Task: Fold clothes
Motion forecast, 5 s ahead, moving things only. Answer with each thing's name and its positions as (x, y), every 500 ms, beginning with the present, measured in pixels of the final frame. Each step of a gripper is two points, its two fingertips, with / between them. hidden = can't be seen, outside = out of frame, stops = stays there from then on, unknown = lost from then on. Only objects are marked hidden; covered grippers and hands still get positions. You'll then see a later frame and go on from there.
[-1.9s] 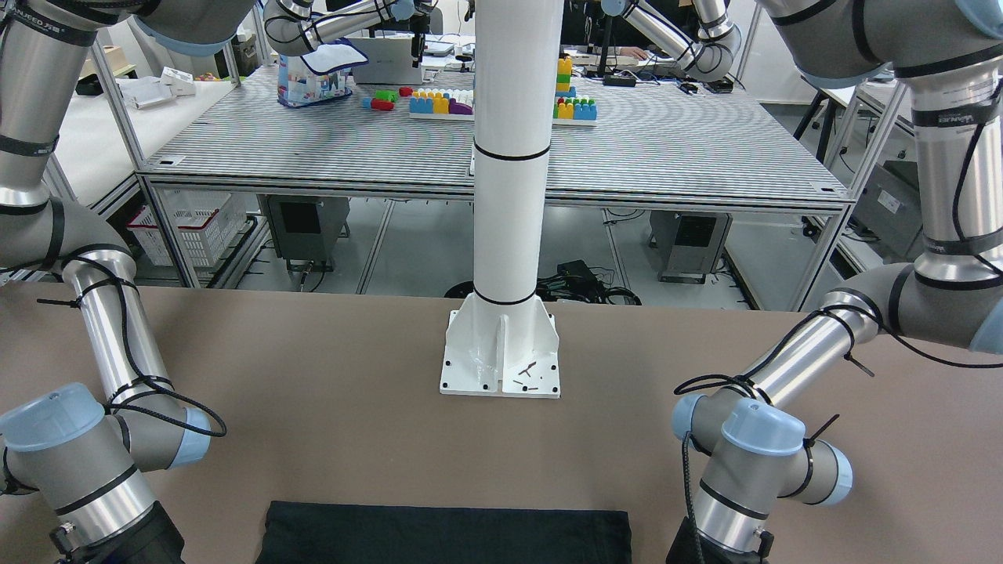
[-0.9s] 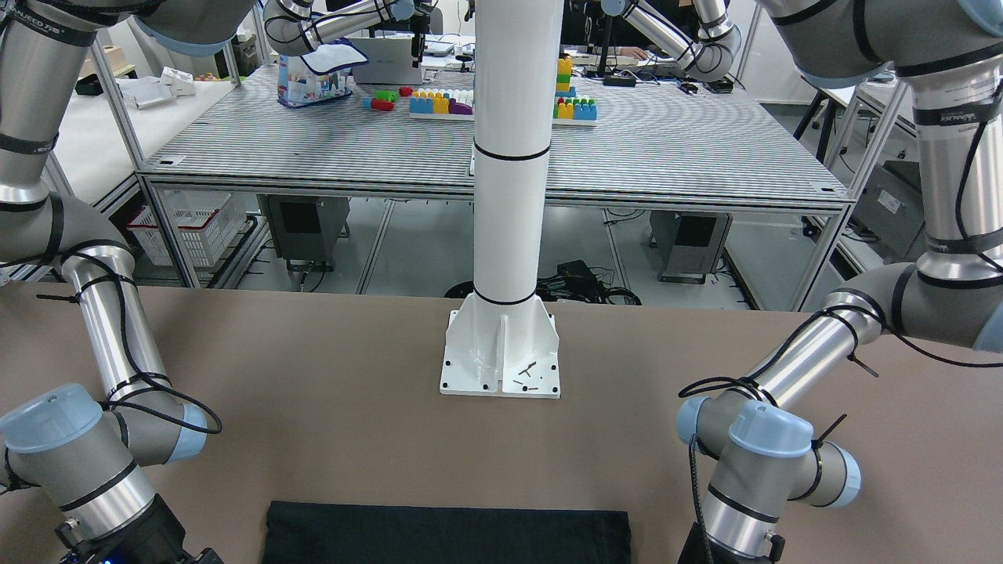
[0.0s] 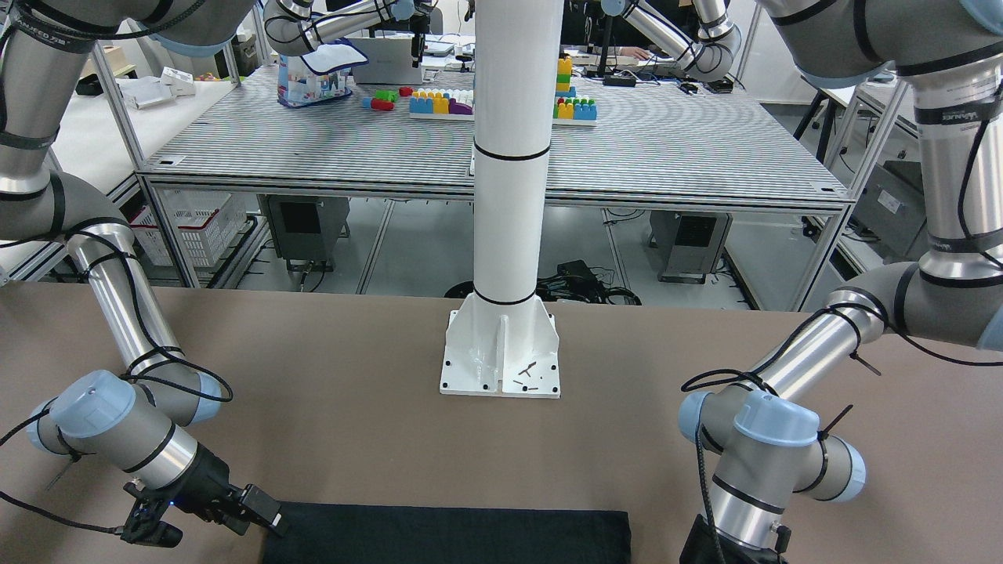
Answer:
black T-shirt: (447, 536) (447, 536) (447, 536) (438, 527) (425, 514) (436, 489) (441, 479) stops
left gripper: (284, 522)/(255, 534) (290, 518)/(271, 528) (296, 514)/(286, 521) (318, 477)/(312, 484) (349, 421)/(346, 429) (395, 365)/(393, 373) (407, 358)/(394, 369) (392, 389)/(358, 406) (376, 422)/(334, 438) (359, 455)/(314, 469) (351, 470)/(306, 483)

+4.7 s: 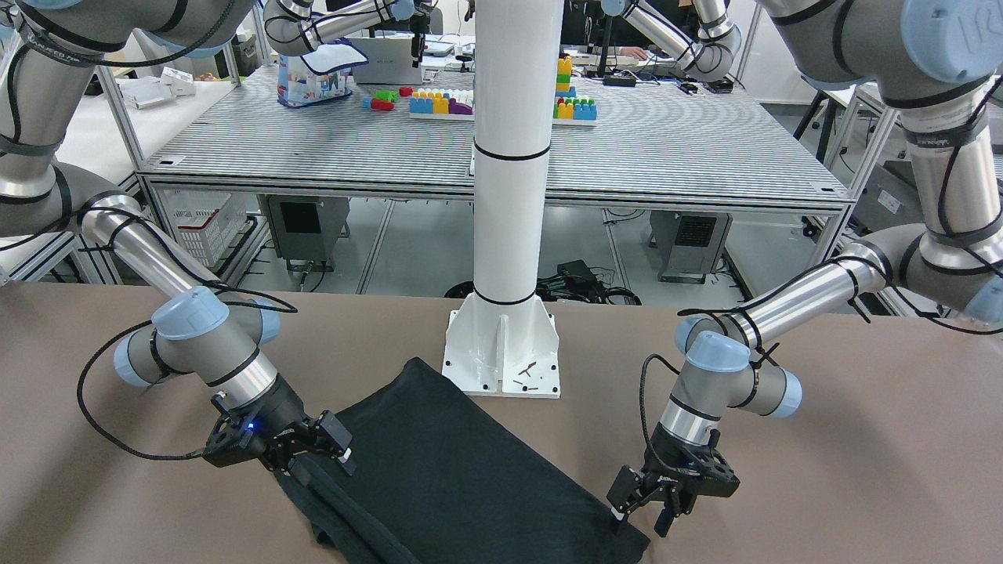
black T-shirt: (442, 483) (442, 483) (442, 483) (445, 483) (466, 488) (480, 495) (487, 501) (492, 507) stops
left gripper: (351, 470)/(306, 483) (351, 471)/(306, 483) (351, 471)/(306, 483) (351, 471)/(306, 483) (352, 469)/(307, 484) (355, 468)/(308, 484) (356, 470)/(309, 484) (357, 473)/(310, 484) (380, 475)/(328, 489) (404, 477)/(348, 495) (427, 474)/(368, 488)
right gripper: (614, 523)/(660, 534) (619, 524)/(649, 533) (623, 525)/(638, 531) (620, 524)/(628, 529) (657, 550)/(665, 553) outside outside outside outside outside outside

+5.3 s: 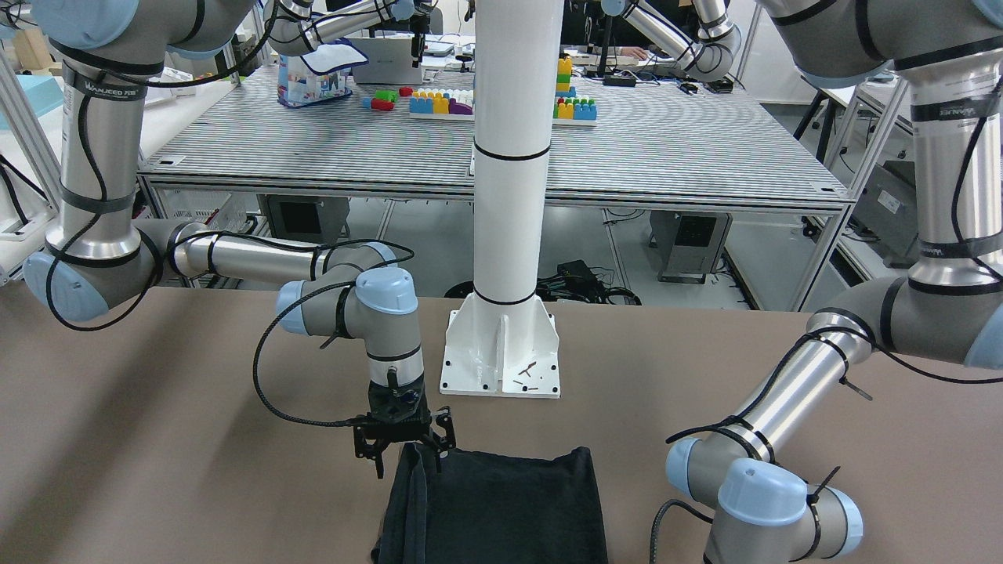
left gripper: (440, 468)/(381, 476) (440, 482)/(382, 488) (433, 488)/(374, 495) (424, 493)/(363, 501) (389, 507)/(328, 514) (380, 507)/(319, 514) (400, 522)/(339, 532) (421, 538)/(360, 549) (428, 551)/(365, 560) (418, 560)/(351, 562) outside

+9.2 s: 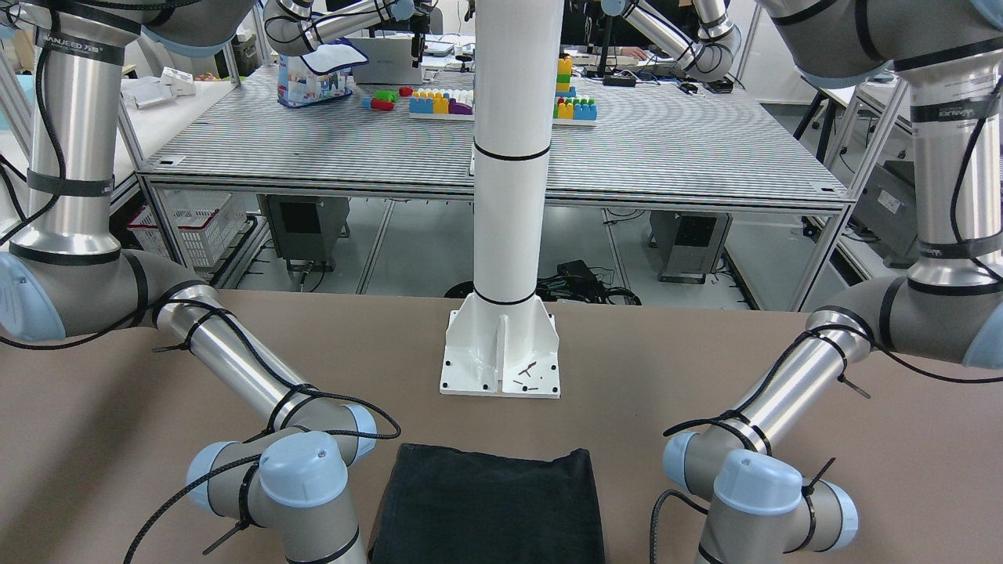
left gripper: outside outside outside outside outside (438, 535)/(388, 539) (454, 466)/(409, 471) (454, 462)/(410, 462) (452, 468)/(408, 464) (459, 475)/(412, 467) (465, 480)/(431, 472)

